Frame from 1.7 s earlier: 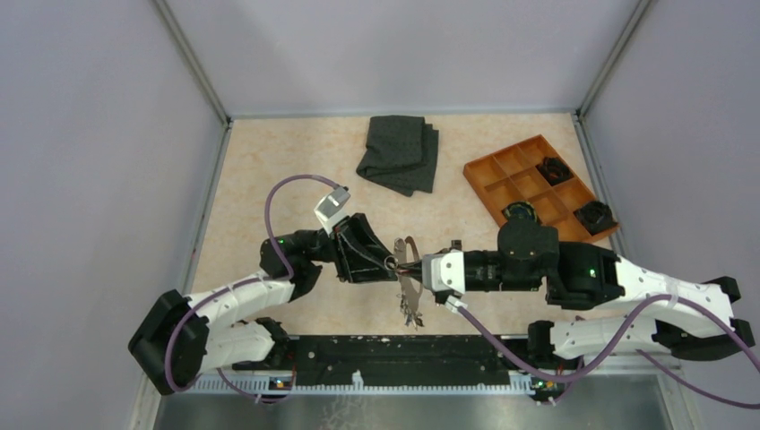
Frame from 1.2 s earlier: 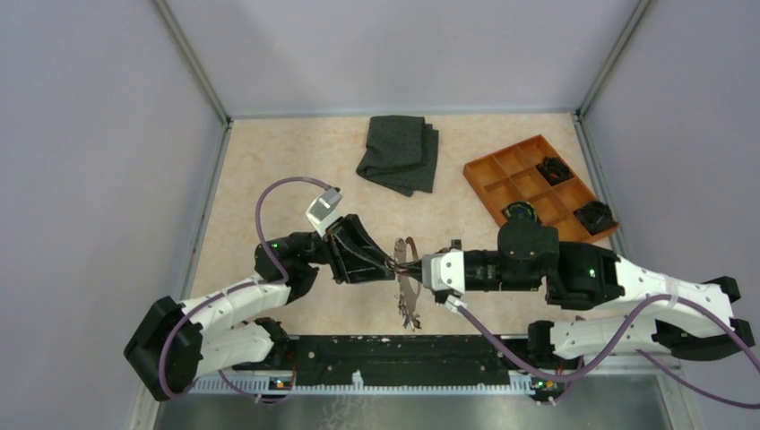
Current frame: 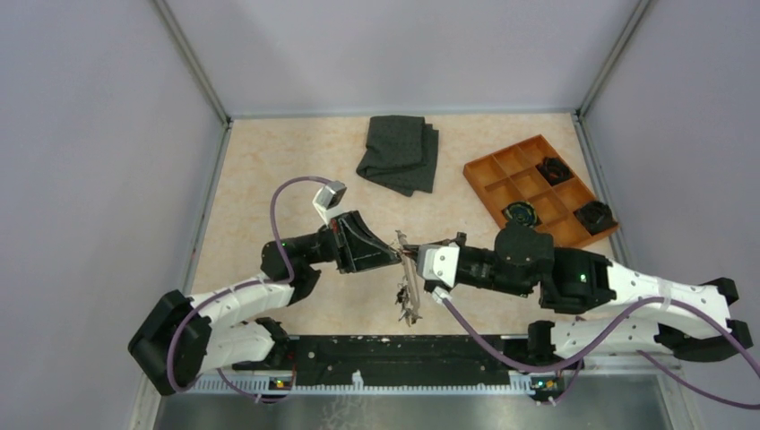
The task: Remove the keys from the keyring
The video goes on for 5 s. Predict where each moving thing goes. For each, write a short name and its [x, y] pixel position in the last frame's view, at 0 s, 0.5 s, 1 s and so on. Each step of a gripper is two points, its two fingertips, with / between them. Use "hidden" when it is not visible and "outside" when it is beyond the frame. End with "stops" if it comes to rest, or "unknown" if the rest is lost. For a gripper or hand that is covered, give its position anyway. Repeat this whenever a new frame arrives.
large metal keyring with keys: [407, 279] [403, 274] [399, 269] [397, 265] [393, 259] [398, 275] [403, 288] [400, 295] [399, 305] [405, 321] [426, 344]
robot's left gripper: [400, 256]/[400, 256] [395, 246]/[395, 246] [389, 237]/[389, 237] [389, 235]/[389, 235] [389, 239]/[387, 237] [386, 241]/[383, 243] [377, 238]/[377, 247] [385, 249]/[378, 273] [405, 263]/[388, 294] [410, 277]/[389, 302] [405, 307]/[399, 313]
robot's right gripper: [403, 247]/[403, 247] [405, 239]/[405, 239] [404, 239]/[404, 239] [399, 242]/[399, 242] [396, 249]/[396, 249] [395, 254]/[395, 253] [402, 260]/[402, 259] [400, 287]/[400, 286] [401, 300]/[401, 299] [402, 306]/[402, 305] [409, 309]/[409, 309]

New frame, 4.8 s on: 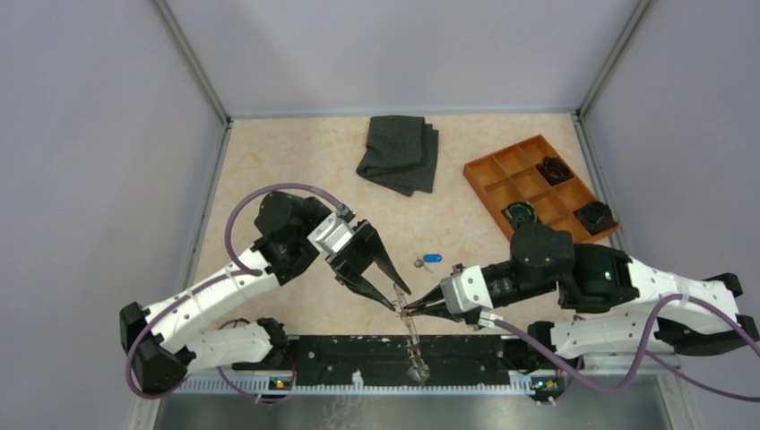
large metal keyring with keys: [411, 335] [440, 347] [439, 339] [432, 335] [425, 331] [420, 323] [416, 317] [413, 314] [410, 310] [404, 301] [399, 295]
robot's left gripper: [408, 294]/[396, 307] [400, 316]/[400, 316] [400, 314]/[400, 314] [396, 307]/[396, 307] [388, 306]/[388, 306] [388, 296]/[388, 296] [388, 296]/[388, 296] [383, 292]/[383, 292] [380, 287]/[380, 287] [381, 278]/[381, 278] [380, 273]/[378, 278]
robot's right gripper: [405, 310]/[405, 309] [410, 306]/[410, 305] [412, 303]/[412, 302] [408, 306]/[408, 305] [408, 302]/[408, 301] [407, 299]/[407, 298] [407, 293]/[406, 292] [407, 291]/[407, 290] [414, 288]/[414, 288] [413, 288]/[413, 287] [410, 282]/[410, 282]

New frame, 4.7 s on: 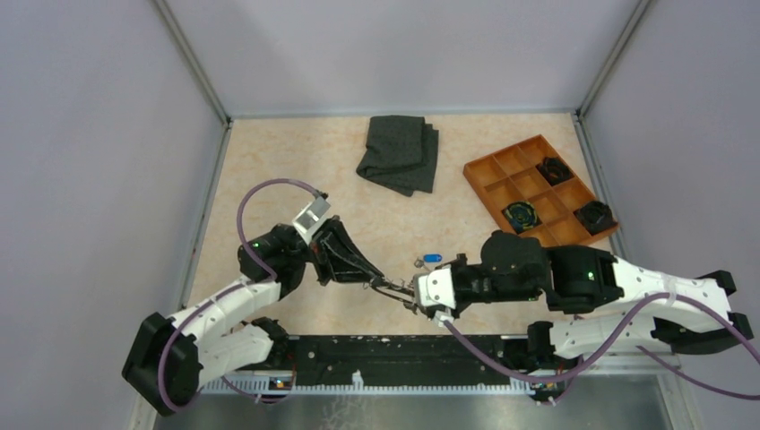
large metal keyring with keys: [403, 297] [395, 293] [385, 295] [375, 297] [370, 298] [369, 298] [375, 297] [382, 295] [385, 295] stops
robot's left gripper: [381, 277]/[381, 277] [385, 253]/[383, 265] [368, 209]/[376, 223] [367, 258]/[370, 259] [371, 269]/[371, 269] [373, 268]/[375, 268] [380, 273]/[380, 273] [390, 269]/[390, 269] [390, 264]/[390, 264] [389, 271]/[390, 271] [393, 269]/[395, 270]
robot's right gripper: [412, 283]/[412, 282] [409, 280]/[409, 279] [401, 265]/[401, 264] [387, 276]/[387, 276] [379, 274]/[379, 274] [378, 275]/[378, 275] [396, 276]/[396, 276] [405, 273]/[406, 272] stops

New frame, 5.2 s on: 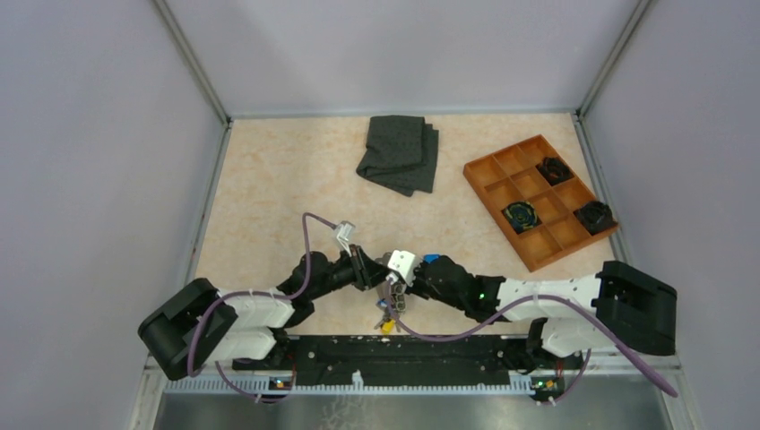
large metal keyring with keys: [391, 295] [391, 296] [392, 297] [399, 293] [404, 289] [407, 299] [406, 309] [404, 316] stops
robot's left gripper: [394, 270]/[396, 270] [395, 271]/[397, 272] [396, 274]/[397, 275] [393, 264]/[393, 264] [399, 270]/[399, 270] [397, 274]/[397, 274] [393, 282]/[393, 282] [384, 296]/[385, 296] [381, 299]/[386, 296] [381, 296]/[385, 294] [388, 292]/[393, 290]
robot's right gripper: [403, 273]/[403, 272] [402, 273]/[402, 273] [401, 273]/[401, 273] [402, 273]/[402, 272] [400, 269]/[401, 269] [400, 265]/[400, 265] [398, 271]/[398, 271] [395, 291]/[395, 290] stops

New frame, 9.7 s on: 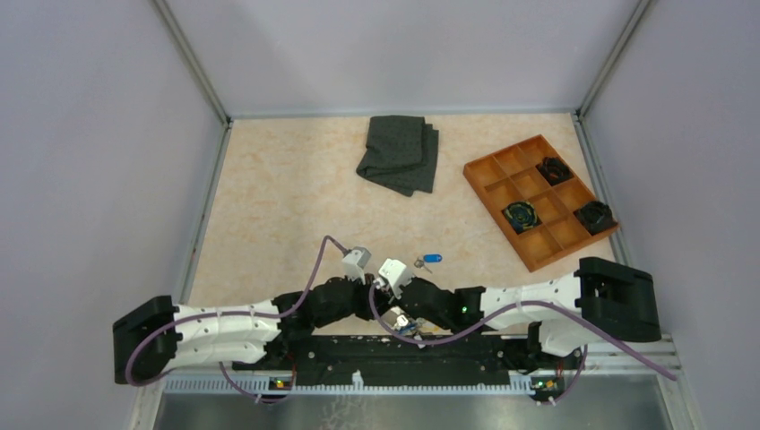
large metal keyring with keys: [403, 321] [400, 321] [400, 321] [403, 321] [408, 323] [405, 330] [405, 332] [404, 333] [401, 322] [398, 310] [398, 294]
robot's left gripper: [392, 300]/[395, 301] [388, 295]/[392, 296] [391, 296]/[391, 296] [389, 294]/[389, 294] [393, 303]/[393, 303] [387, 313]/[387, 313] [382, 314]/[382, 314] [379, 314]/[379, 314] [382, 305]/[382, 305] [388, 298]/[388, 298] [387, 275]/[394, 284]

